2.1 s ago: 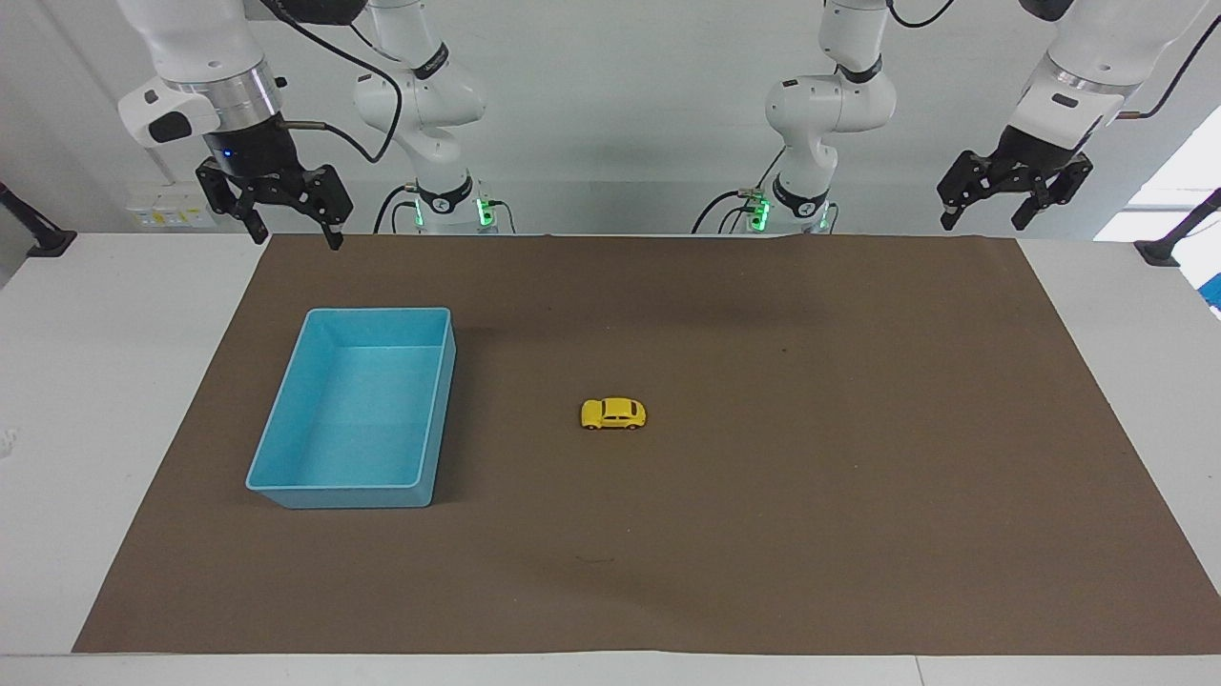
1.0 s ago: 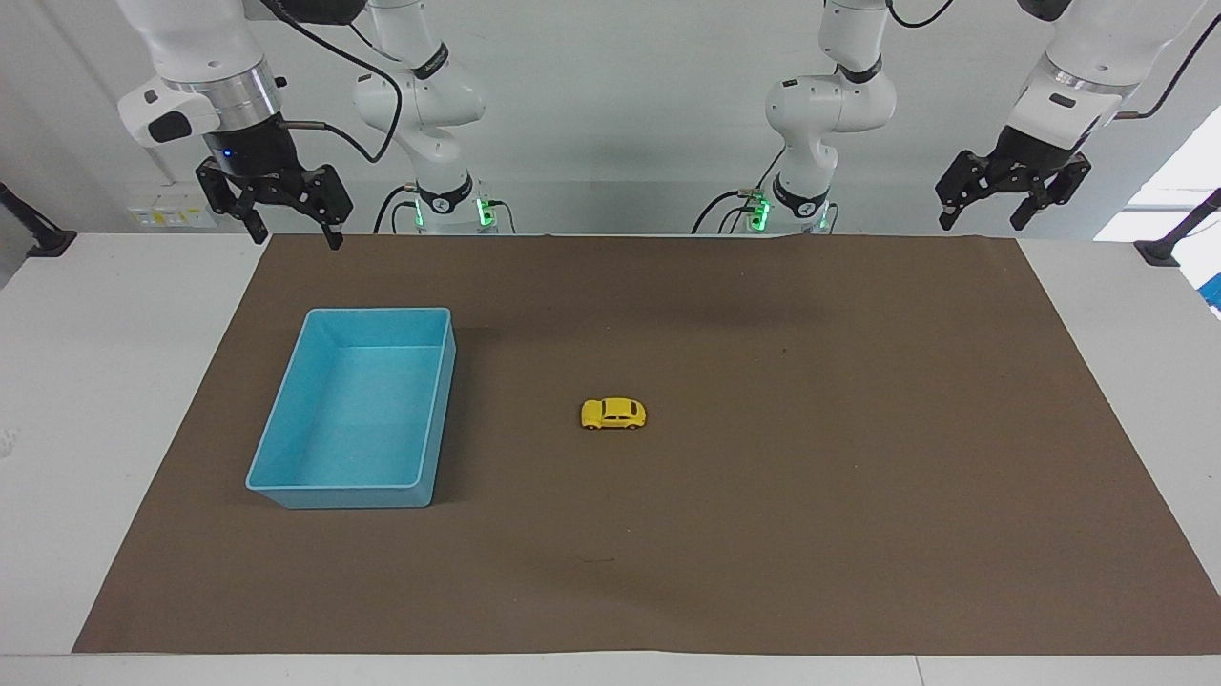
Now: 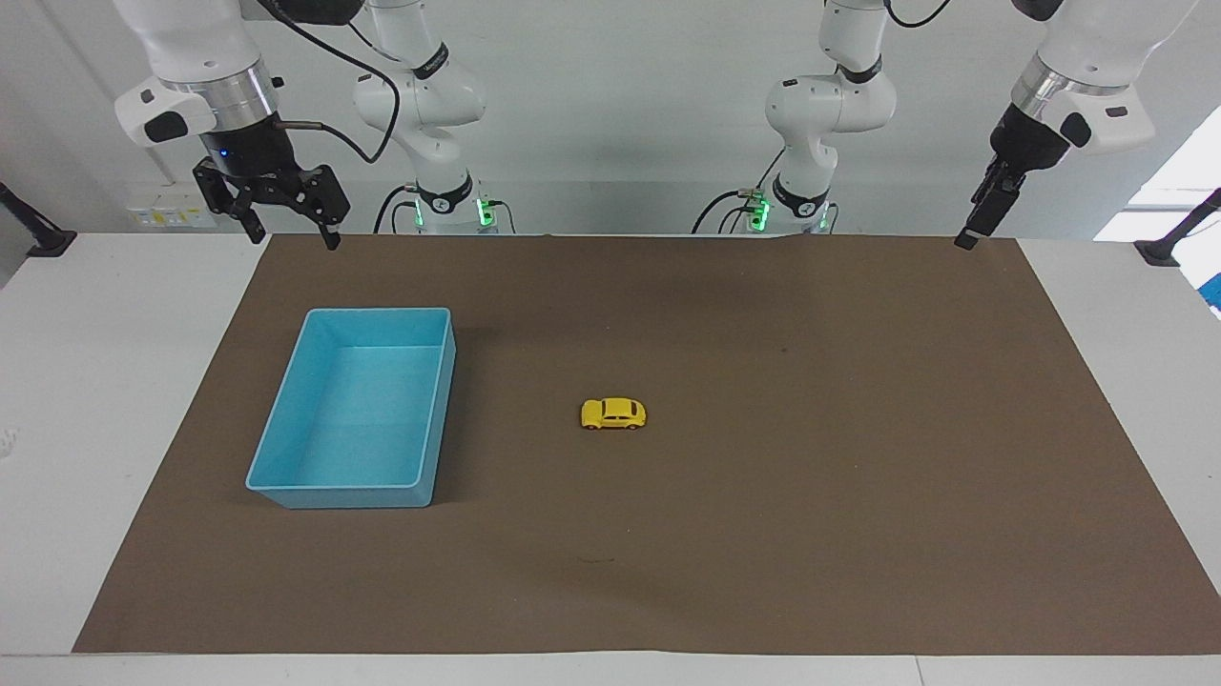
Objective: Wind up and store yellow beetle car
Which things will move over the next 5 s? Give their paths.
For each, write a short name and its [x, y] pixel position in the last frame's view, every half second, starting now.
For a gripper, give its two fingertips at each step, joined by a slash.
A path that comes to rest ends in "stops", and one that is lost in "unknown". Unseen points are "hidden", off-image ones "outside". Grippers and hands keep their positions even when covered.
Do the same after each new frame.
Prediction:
robot's left gripper: [966, 244]/[980, 204] [963, 247]/[955, 202] [873, 285]/[864, 238] [783, 355]/[774, 307] [703, 409]/[692, 361] [630, 415]/[626, 370] [624, 423]/[619, 379] [611, 422]/[607, 378] [611, 423]/[607, 380] [610, 417]/[607, 393] [610, 414]/[609, 397]

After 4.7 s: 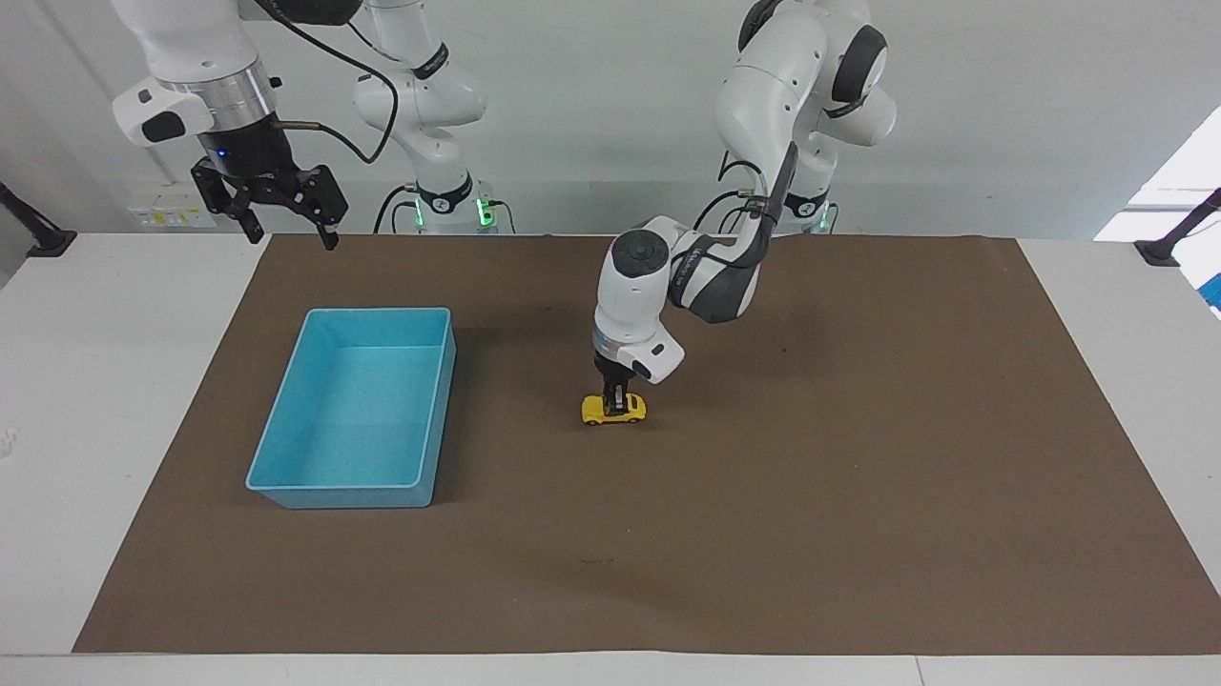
yellow beetle toy car: [614, 408] [618, 409] [631, 410] [661, 411] [687, 414] [663, 413] [602, 411] [527, 409] [479, 408] stops
robot's left gripper: [610, 414]/[608, 397] [611, 415]/[609, 397] [626, 416]/[625, 398] [657, 418]/[655, 400] [688, 421]/[686, 402] [710, 418]/[702, 374] [720, 406]/[712, 358] [735, 407]/[728, 358] [793, 395]/[793, 349] [854, 393]/[845, 346] [929, 383]/[921, 337]
robot's right gripper: [259, 238]/[329, 245] [259, 238]/[329, 245] [259, 238]/[329, 245] [259, 238]/[329, 245] [259, 238]/[329, 245] [260, 238]/[330, 245] [264, 238]/[334, 244] [271, 239]/[341, 243] [293, 244]/[367, 234] [342, 252]/[405, 219] [403, 292]/[438, 246]

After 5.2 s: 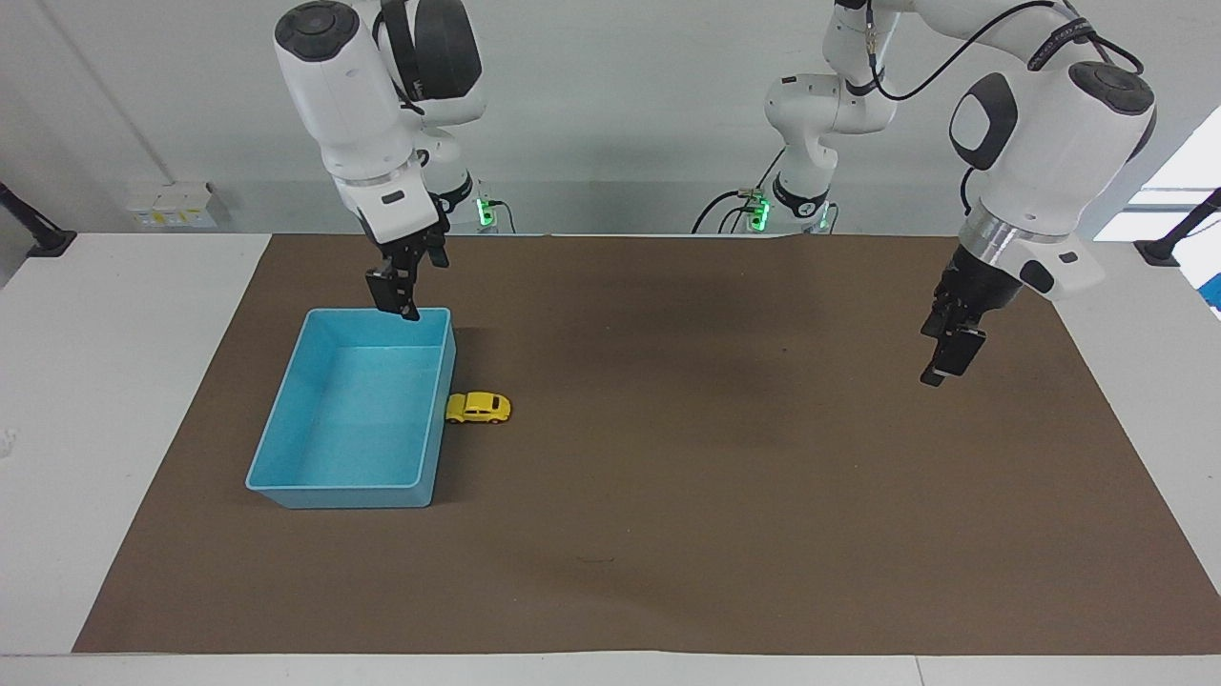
robot's left gripper: [931, 380]/[932, 336] [932, 360]/[957, 325] [911, 315]/[962, 297] [915, 282]/[975, 276] [956, 280]/[1016, 273] [951, 270]/[1013, 265] [952, 269]/[1015, 266] [961, 275]/[1023, 270] [964, 263]/[1028, 259] [959, 260]/[1022, 256] [956, 258]/[1019, 254]
robot's right gripper: [412, 315]/[439, 267] [435, 358]/[452, 307] [453, 387]/[465, 336] [458, 413]/[467, 363] [469, 430]/[475, 381] [475, 435]/[480, 387] [489, 430]/[491, 383] [488, 430]/[489, 384] [486, 427]/[488, 383] [488, 420]/[489, 396] [495, 419]/[495, 395]

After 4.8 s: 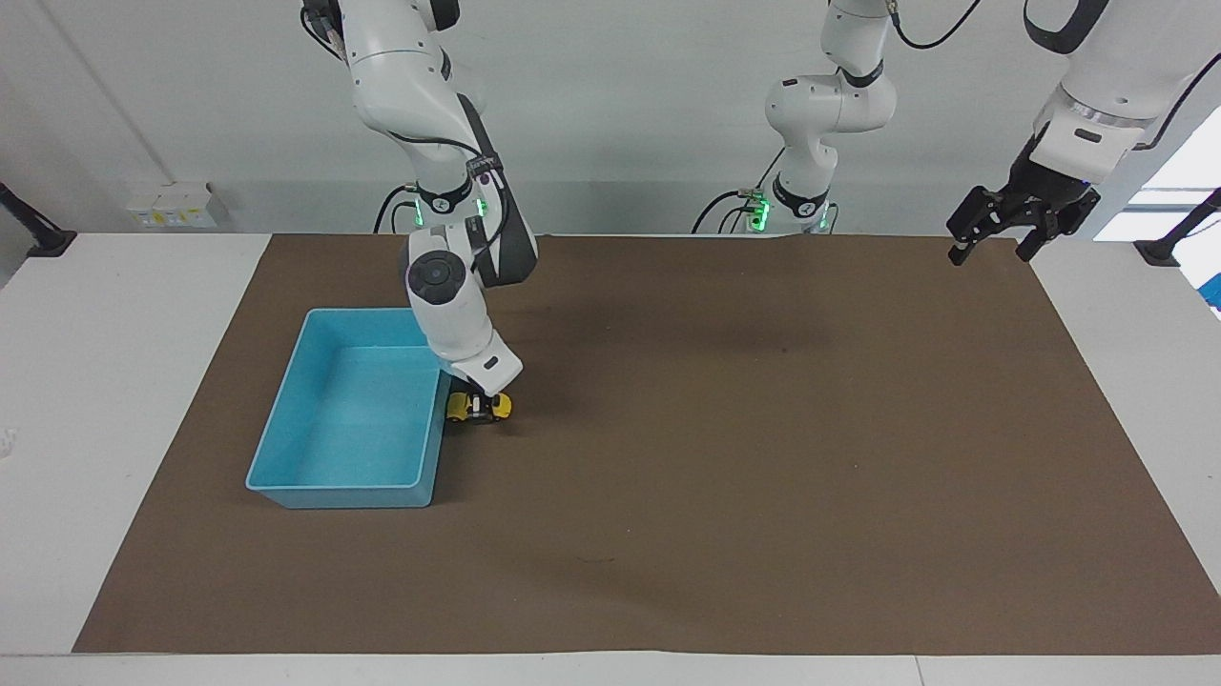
yellow beetle toy car: [479, 408] [494, 408] [481, 400] [468, 392] [418, 389] [379, 390] [367, 386] [373, 392] [382, 403] stops
robot's right gripper: [489, 419]/[490, 395] [502, 420]/[503, 396] [508, 417]/[509, 393] [475, 406]/[478, 381] [432, 401]/[436, 375] [390, 402]/[393, 376] [377, 400]/[381, 375] [387, 408]/[390, 383] [391, 415]/[395, 391] [391, 417]/[395, 388] [388, 424]/[394, 378]

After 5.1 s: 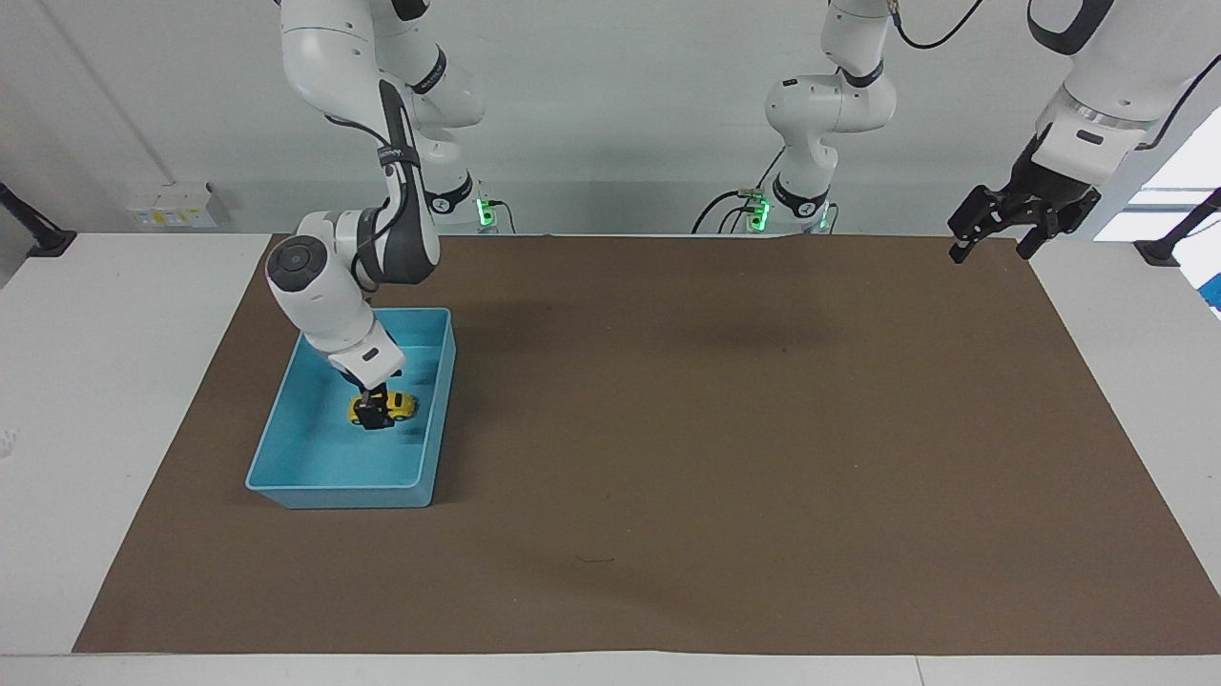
robot's right gripper: [387, 423]/[394, 377] [373, 412]/[385, 365] [348, 403]/[364, 354] [320, 360]/[342, 313] [297, 330]/[338, 285] [307, 324]/[365, 286] [293, 297]/[365, 273] [294, 282]/[366, 276] stops

